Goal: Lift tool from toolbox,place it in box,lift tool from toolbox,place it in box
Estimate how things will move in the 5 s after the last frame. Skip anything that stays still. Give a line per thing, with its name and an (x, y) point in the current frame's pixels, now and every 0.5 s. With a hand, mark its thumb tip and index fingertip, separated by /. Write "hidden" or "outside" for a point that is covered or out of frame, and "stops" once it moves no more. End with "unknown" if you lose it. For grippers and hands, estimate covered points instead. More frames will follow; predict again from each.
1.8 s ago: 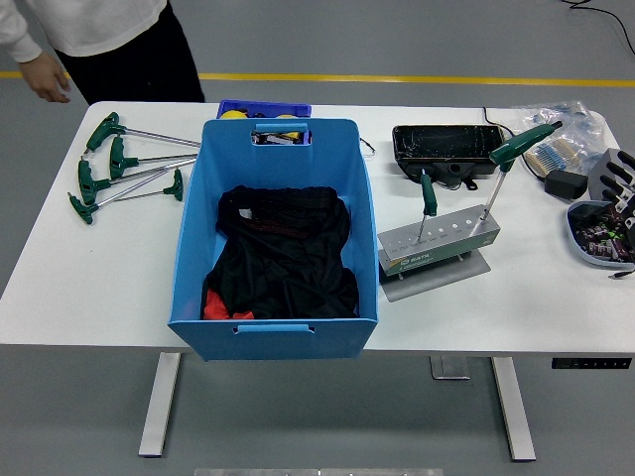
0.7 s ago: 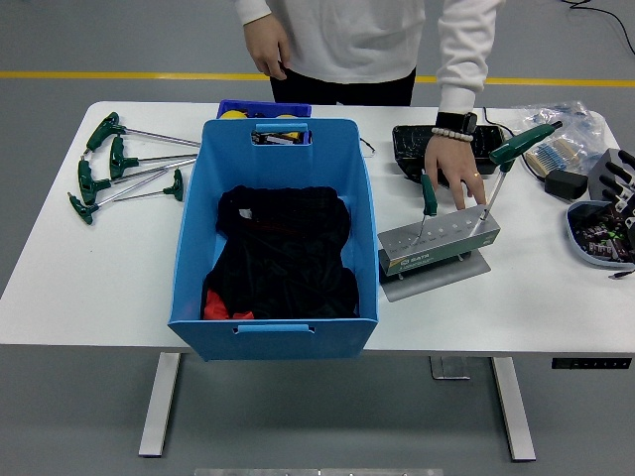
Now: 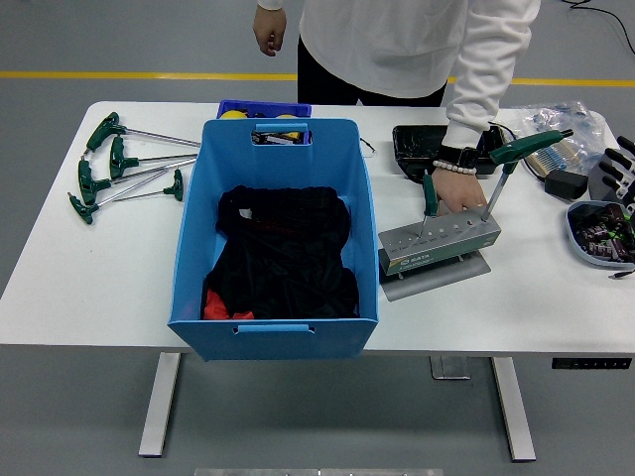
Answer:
large green T-handle hex key: (517, 168) (518, 168) (519, 169) (519, 170) (519, 170) (518, 169) (519, 169) (520, 170) (522, 171) (524, 168) (533, 155)
five-fingered robot hand: (633, 190)/(617, 138) (605, 125)/(616, 84) (540, 149)/(558, 71) (502, 179)/(506, 97) (494, 185)/(498, 116) (496, 184)/(502, 131) (498, 187)/(517, 139) (496, 187)/(522, 141) (495, 185)/(525, 142) (497, 179)/(529, 136) (504, 152)/(543, 117)
human hand on the left: (278, 50)/(273, 55) (362, 79)/(360, 93) (365, 98)/(362, 112) (307, 75)/(303, 81) (295, 69)/(290, 73) stops

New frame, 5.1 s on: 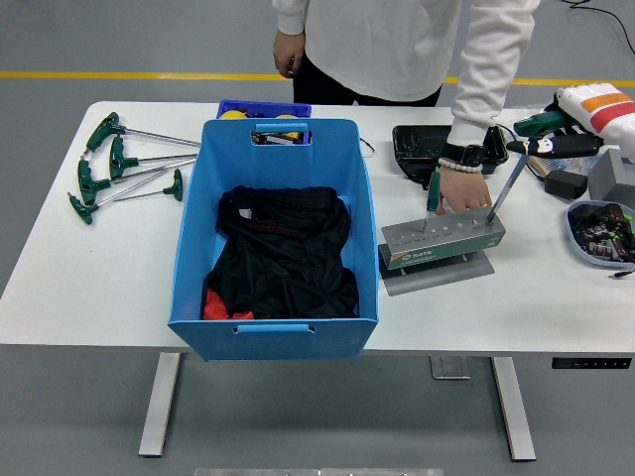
large green T-handle hex key: (535, 152) (546, 126) (544, 94) (482, 83) (321, 183) (295, 213) (300, 232) (296, 234) (292, 240) stops
five-fingered robot hand: (506, 146)/(546, 113) (522, 111)/(563, 75) (523, 74)/(564, 37) (456, 73)/(492, 29) (302, 191)/(312, 134) (278, 221)/(279, 166) (287, 241)/(282, 185) (290, 239)/(255, 161) (314, 231)/(275, 156) (365, 228)/(367, 194) (396, 236)/(406, 207)
human hand on the left: (295, 72)/(291, 77) (295, 72)/(290, 77) (293, 72)/(290, 77) (293, 70)/(290, 74) (293, 70)/(290, 74) (292, 70)/(289, 74) (292, 70)/(289, 75) (292, 72)/(289, 77) (301, 91)/(298, 104) (262, 84)/(257, 90) (294, 64)/(291, 69)
human hand on the right: (440, 213)/(462, 217) (427, 209)/(455, 218) (403, 211)/(422, 221) (397, 220)/(414, 227) (395, 220)/(413, 227) (397, 221)/(413, 227) stops

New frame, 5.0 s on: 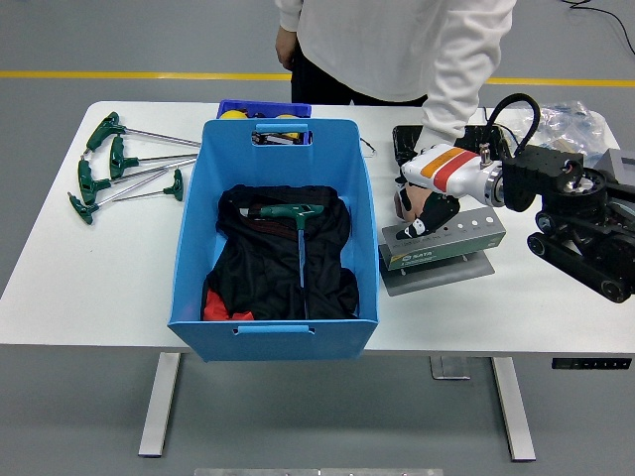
small green T-handle hex key: (434, 203) (433, 205) (435, 206) (444, 206) (447, 204) (444, 193) (436, 168) (420, 130) (359, 130) (303, 181) (326, 273)
five-fingered robot hand: (396, 236)/(406, 207) (409, 240)/(422, 206) (417, 243)/(429, 206) (422, 244)/(437, 208) (423, 243)/(439, 205) (418, 228)/(435, 188) (402, 193)/(422, 154) (385, 150)/(410, 113) (321, 154)/(347, 108) (277, 215)/(283, 165) (293, 219)/(264, 146)
human hand on the left: (294, 64)/(291, 69) (293, 63)/(290, 69) (293, 64)/(290, 70) (293, 65)/(290, 71) (292, 65)/(289, 71) (292, 64)/(289, 70) (292, 65)/(289, 71) (296, 63)/(292, 69) (275, 40)/(272, 47) outside outside
human hand on the right: (401, 219)/(414, 227) (401, 218)/(414, 227) (403, 217)/(415, 226) (409, 219)/(420, 227) (409, 221)/(422, 228) (405, 222)/(420, 229) (406, 223)/(420, 230) (393, 216)/(408, 222) (395, 175)/(423, 196) (315, 38)/(326, 64) (176, 61)/(185, 68)

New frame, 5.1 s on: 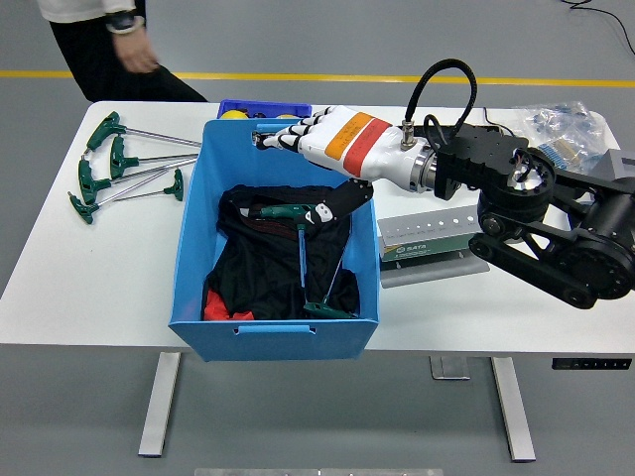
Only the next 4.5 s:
five-fingered robot hand: (296, 220)/(260, 142) (329, 186)/(316, 96) (447, 131)/(455, 93) (576, 139)/(560, 125) (629, 141)/(603, 136) (629, 141)/(594, 138) (624, 138)/(590, 139) (625, 130)/(590, 132) stops

